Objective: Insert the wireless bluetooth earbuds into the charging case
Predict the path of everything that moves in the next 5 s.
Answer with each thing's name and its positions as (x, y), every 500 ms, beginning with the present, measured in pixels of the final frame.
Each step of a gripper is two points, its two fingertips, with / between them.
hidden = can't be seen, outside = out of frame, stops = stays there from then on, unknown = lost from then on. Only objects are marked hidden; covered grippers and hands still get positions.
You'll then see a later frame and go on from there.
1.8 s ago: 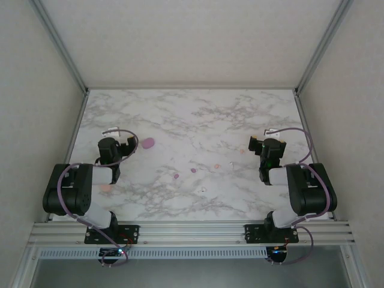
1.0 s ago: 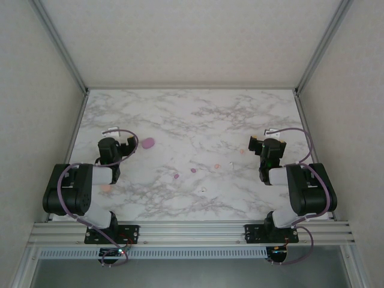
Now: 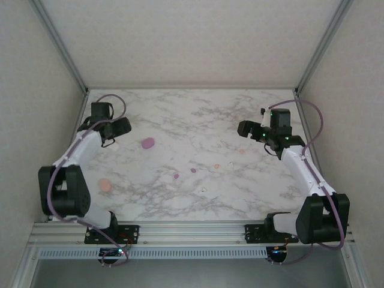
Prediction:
purple charging case: (148, 143) (148, 143) (148, 143) (148, 143) (148, 143) hidden (176, 130) (194, 137) (196, 136) (197, 134) (197, 126)
robot's left gripper: (109, 132)/(125, 126) (134, 141)/(148, 141) (142, 140)/(156, 143) (142, 142)/(153, 147) (143, 144)/(152, 148) (146, 146)/(152, 149) (172, 135)/(178, 140) (189, 140)/(193, 146) (191, 138)/(194, 145) (191, 136)/(194, 143) (190, 133)/(195, 143)
robot's right gripper: (240, 127)/(258, 131) (234, 133)/(251, 139) (234, 139)/(251, 145) (234, 142)/(252, 148) (235, 142)/(253, 148) (235, 141)/(252, 149) (228, 132)/(241, 142) (212, 128)/(218, 134) (197, 129)/(202, 134) (196, 133)/(199, 137) (196, 133)/(197, 135)

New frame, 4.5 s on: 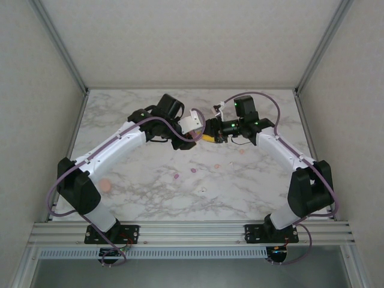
purple charging case: (197, 134) (197, 126) (197, 118) (196, 111) (194, 110) (193, 114) (192, 124) (192, 122) (191, 119) (190, 108) (190, 104)
robot's left gripper: (191, 136)/(194, 143) (190, 133)/(195, 144) (175, 113)/(182, 124) (186, 107)/(191, 118) (192, 107)/(195, 117) (192, 112)/(194, 119) (190, 122)/(191, 130) (191, 122)/(193, 129) (190, 119)/(192, 126) (189, 108)/(192, 118) (191, 103)/(193, 111)
robot's right gripper: (196, 133)/(199, 137) (196, 134)/(197, 136) (202, 113)/(202, 116) (200, 110)/(200, 113) (198, 109)/(198, 112) (197, 109)/(198, 117) (198, 114)/(202, 120) (195, 120)/(199, 126) (195, 120)/(196, 122) (194, 107)/(194, 110) (195, 104)/(194, 107)

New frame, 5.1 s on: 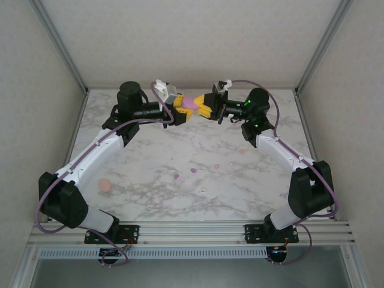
purple charging case: (190, 103) (191, 105) (191, 106) (191, 107) (194, 109) (194, 106) (194, 105) (194, 104) (195, 106) (196, 111) (197, 116)
robot's left gripper: (191, 102)/(193, 111) (190, 102)/(193, 112) (191, 103)/(193, 111) (192, 108)/(194, 115) (195, 110)/(197, 116) (195, 106)/(198, 114) (195, 102)/(198, 111) (195, 102)/(198, 111) (195, 105)/(198, 112) (196, 112)/(199, 119) (199, 116)/(201, 123)
robot's right gripper: (195, 104)/(194, 107) (195, 104)/(194, 107) (195, 104)/(194, 107) (195, 106)/(195, 112) (196, 107)/(196, 112) (197, 105)/(197, 108) (197, 102)/(197, 105) (197, 103)/(196, 106) (197, 104)/(196, 107) (200, 103)/(205, 112) (203, 121)/(213, 120)

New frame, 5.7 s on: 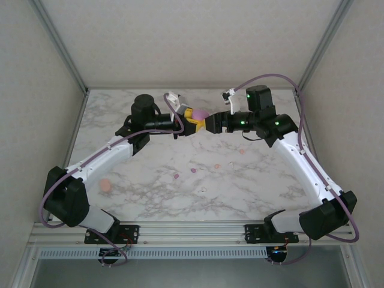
purple charging case: (200, 115) (199, 118) (200, 115) (190, 113) (179, 111) (171, 114) (172, 117) stops
robot's left gripper: (201, 116)/(203, 123) (200, 120)/(202, 126) (200, 119)/(203, 125) (195, 117)/(198, 124) (180, 114)/(184, 120) (171, 117)/(176, 123) (172, 120)/(176, 126) stops
robot's right gripper: (202, 123)/(212, 120) (203, 118)/(214, 117) (202, 111)/(213, 115) (221, 109)/(233, 112) (211, 150)/(219, 151) (191, 164)/(198, 162) (186, 170)/(193, 166) (188, 170)/(193, 167) (190, 171)/(194, 168) stops

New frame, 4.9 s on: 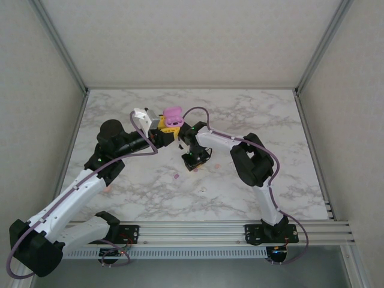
purple charging case: (173, 117) (174, 116) (175, 115) (175, 115) (175, 115) (172, 112) (177, 115) (186, 117) (191, 116) stops
purple earbud: (196, 170) (196, 170) (197, 170) (198, 168) (200, 166) (205, 137) (203, 124) (202, 121) (197, 120) stops
robot's left gripper: (173, 120)/(178, 127) (174, 120)/(178, 126) (175, 119)/(179, 125) (175, 119)/(179, 125) (175, 118)/(179, 125) (171, 115)/(176, 120) (177, 118)/(181, 124) (185, 120)/(189, 127) (190, 120)/(193, 127) stops
robot's right gripper: (191, 169)/(195, 167) (191, 170)/(196, 167) (193, 171)/(197, 168) (194, 170)/(197, 168) (196, 165)/(199, 164) (203, 134)/(204, 136) (202, 120)/(202, 122) (200, 117)/(201, 119) (196, 117)/(197, 117) stops

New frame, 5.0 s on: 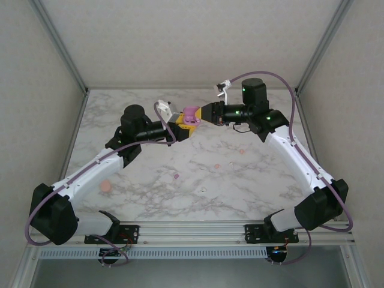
purple charging case: (191, 116) (191, 115) (192, 116) (193, 116) (187, 113) (177, 110) stops
purple earbud: (197, 119) (197, 119) (196, 120) (197, 121) (191, 118) (182, 114) stops
purple earbud: (176, 176) (176, 176) (176, 176) (176, 176) (176, 176) (176, 176) (176, 176) (176, 176) (180, 176) (188, 176) (188, 175)
robot's left gripper: (192, 120)/(195, 126) (192, 118)/(195, 125) (193, 119)/(196, 125) (193, 119)/(196, 125) (189, 116)/(193, 123) (177, 113)/(182, 120) stops
robot's right gripper: (195, 115)/(196, 116) (195, 113)/(197, 114) (195, 114)/(199, 115) (196, 114)/(201, 115) (210, 110)/(216, 111) (207, 134)/(214, 136) (180, 165)/(187, 166) (171, 174)/(177, 172) (175, 174)/(179, 172) (189, 171)/(193, 170) (188, 168)/(195, 168)

